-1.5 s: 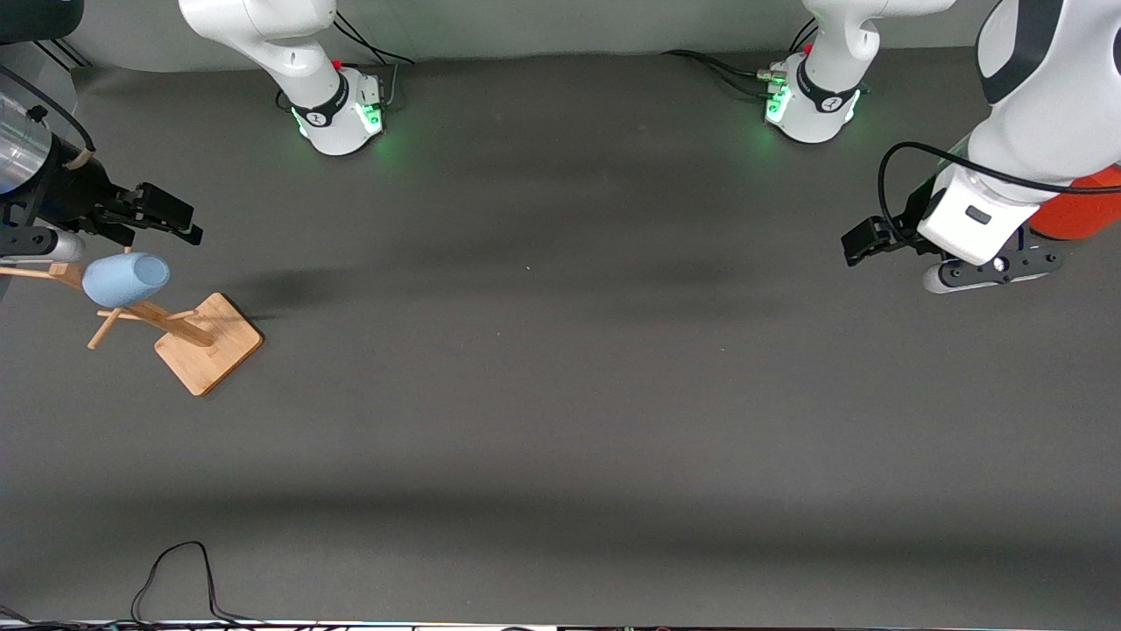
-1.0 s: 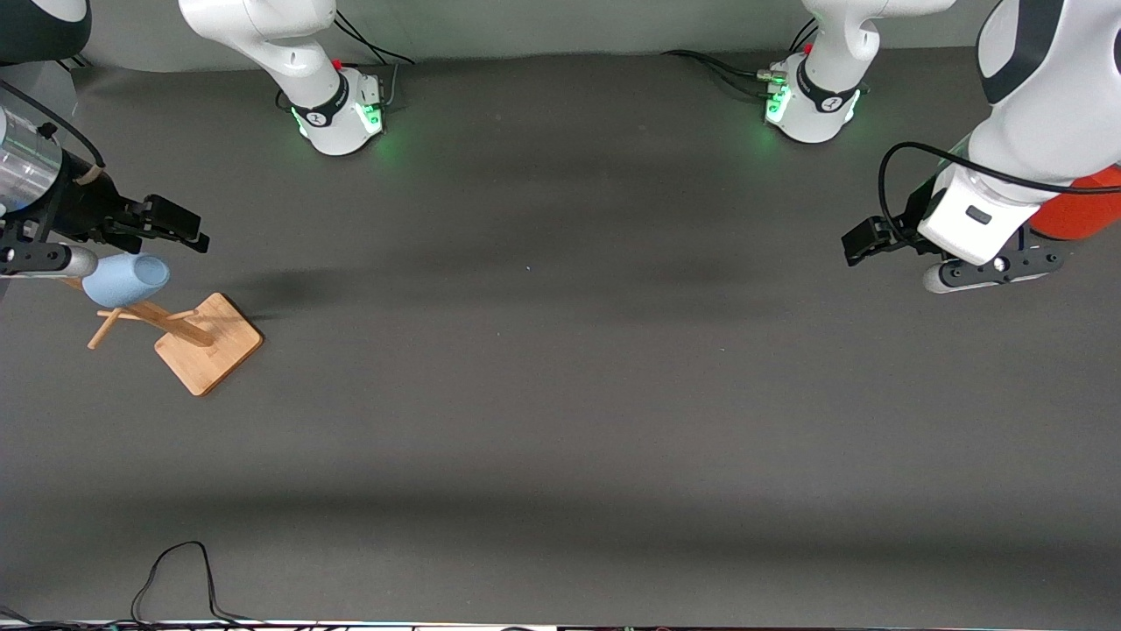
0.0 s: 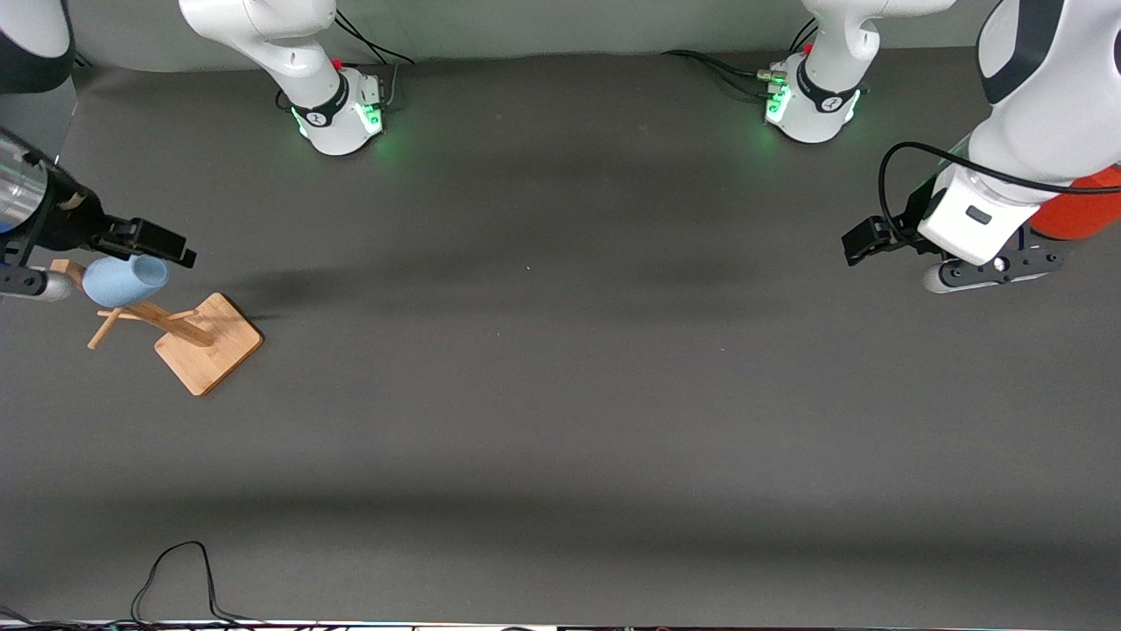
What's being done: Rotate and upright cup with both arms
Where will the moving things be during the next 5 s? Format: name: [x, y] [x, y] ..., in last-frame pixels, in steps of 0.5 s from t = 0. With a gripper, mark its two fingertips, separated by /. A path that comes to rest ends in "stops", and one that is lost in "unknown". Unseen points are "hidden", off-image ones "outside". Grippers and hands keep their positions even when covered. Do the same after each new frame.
light blue cup: [126, 279] [126, 279] [126, 279] [126, 279] [126, 279] [128, 279] [131, 280] [128, 280] [129, 279] [144, 278] [199, 276]
robot's right gripper: [132, 254]/[190, 261] [61, 248]/[100, 277] [97, 266]/[122, 313] [121, 256]/[147, 306] [112, 249]/[140, 299] [135, 247]/[163, 296] [150, 253]/[173, 290] [148, 254]/[170, 291] [148, 250]/[170, 289] [169, 248]/[191, 287] [218, 246]/[241, 286]

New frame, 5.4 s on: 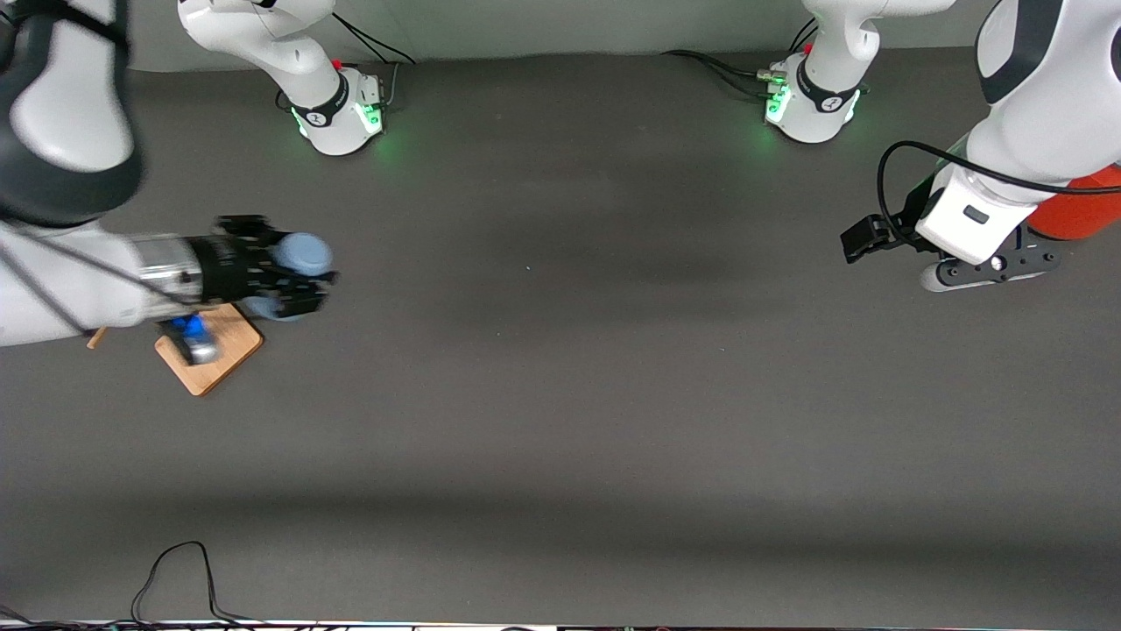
light blue cup: [287, 275] [474, 298] [603, 329] [631, 344] [634, 344] [637, 345] stops
robot's left gripper: [851, 257]/[915, 246] [850, 256]/[914, 245] [852, 252]/[916, 241] [852, 252]/[916, 241] [850, 253]/[915, 243] [841, 253]/[906, 244] [789, 290]/[854, 287] [700, 361]/[756, 364] [632, 396]/[682, 408] [631, 384]/[677, 397] [635, 365]/[677, 375]
robot's right gripper: [311, 241]/[339, 276] [495, 263]/[526, 291] [613, 309]/[642, 332] [642, 325]/[668, 343] [623, 329]/[657, 349] [623, 318]/[660, 339] [562, 316]/[608, 332] [368, 321]/[421, 328] [186, 294]/[250, 298] [118, 283]/[187, 284] [118, 283]/[189, 283]

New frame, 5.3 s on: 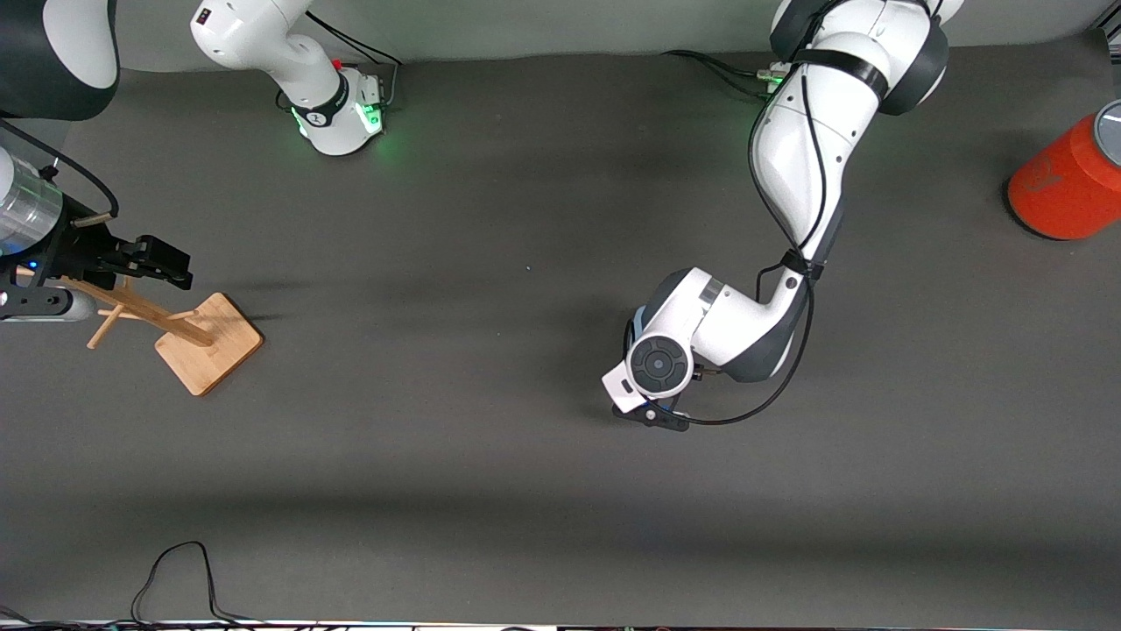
light blue cup: [650, 340] [627, 343] [605, 347] [579, 350] [561, 348] [570, 338] [583, 331] stops
robot's left gripper: [652, 362]/[673, 367] [660, 345]/[663, 346] [640, 355]/[643, 356] [580, 356]/[583, 356] [586, 355]/[589, 354] [589, 334]/[592, 334] [586, 327]/[611, 317] [595, 300]/[649, 285] [698, 299]/[767, 297] [794, 268]/[864, 268] [873, 288]/[944, 283]
robot's right gripper: [115, 282]/[186, 283] [133, 285]/[200, 282] [127, 267]/[193, 260] [151, 257]/[215, 250] [146, 243]/[210, 235] [149, 249]/[213, 241] [149, 252]/[213, 244] [150, 252]/[214, 244] [160, 252]/[224, 243] [154, 262]/[218, 253] [147, 277]/[213, 267]

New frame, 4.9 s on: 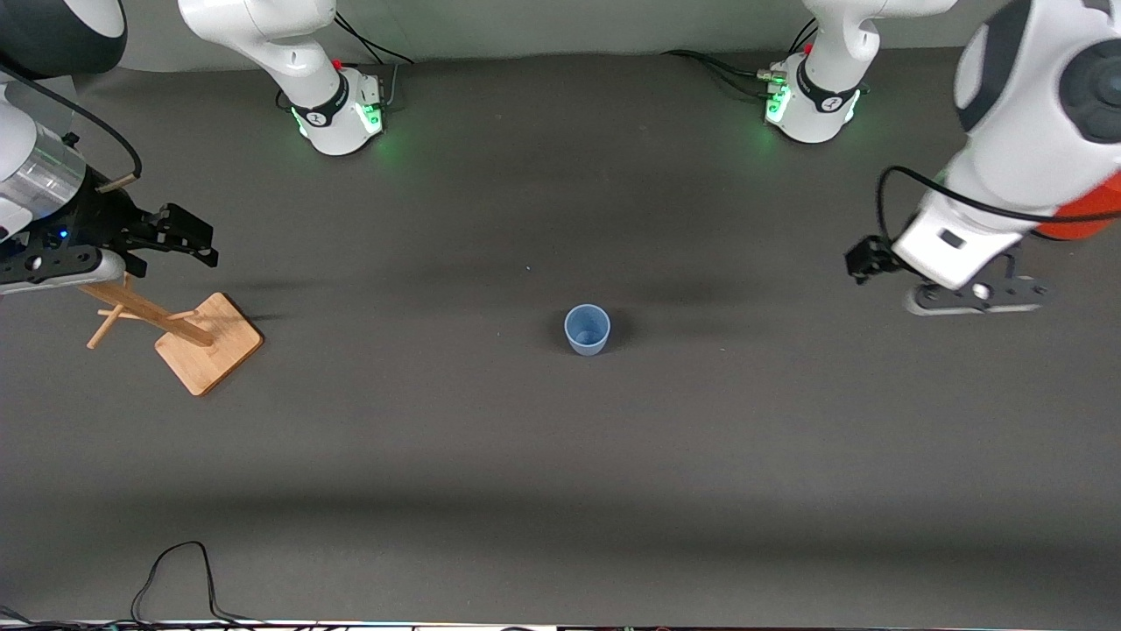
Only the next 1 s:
robot's left gripper: [858, 276]/[930, 272] [874, 295]/[945, 289] [870, 286]/[943, 283]
robot's right gripper: [149, 270]/[214, 260] [152, 290]/[217, 281] [147, 292]/[212, 283]

